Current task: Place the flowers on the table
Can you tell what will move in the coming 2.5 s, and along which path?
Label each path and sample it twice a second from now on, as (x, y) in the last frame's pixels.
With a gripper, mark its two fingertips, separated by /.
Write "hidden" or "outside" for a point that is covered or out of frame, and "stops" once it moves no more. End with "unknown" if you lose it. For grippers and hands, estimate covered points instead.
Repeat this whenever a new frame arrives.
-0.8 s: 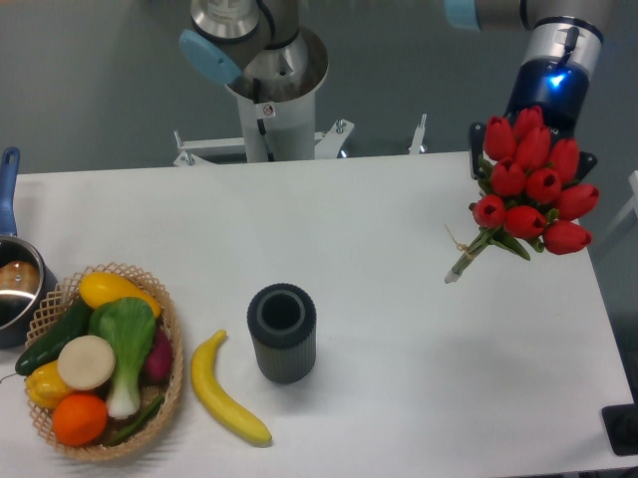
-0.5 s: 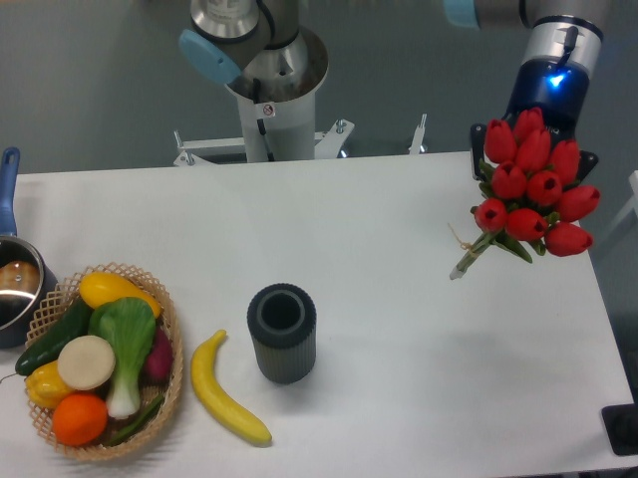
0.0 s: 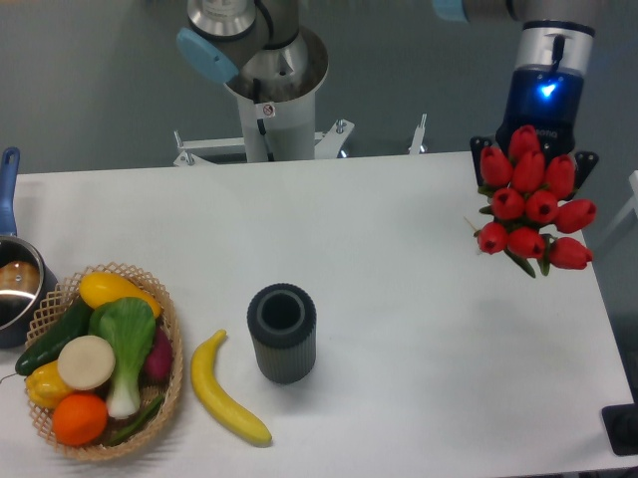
red tulip bouquet: (532, 204) (488, 254) (464, 296) (439, 338) (427, 347) (426, 349)
gripper: (538, 227)/(502, 222) (505, 260)/(471, 254) (476, 309)/(447, 300) (463, 326)/(437, 315) (449, 338)/(425, 326) (469, 333)/(419, 311)

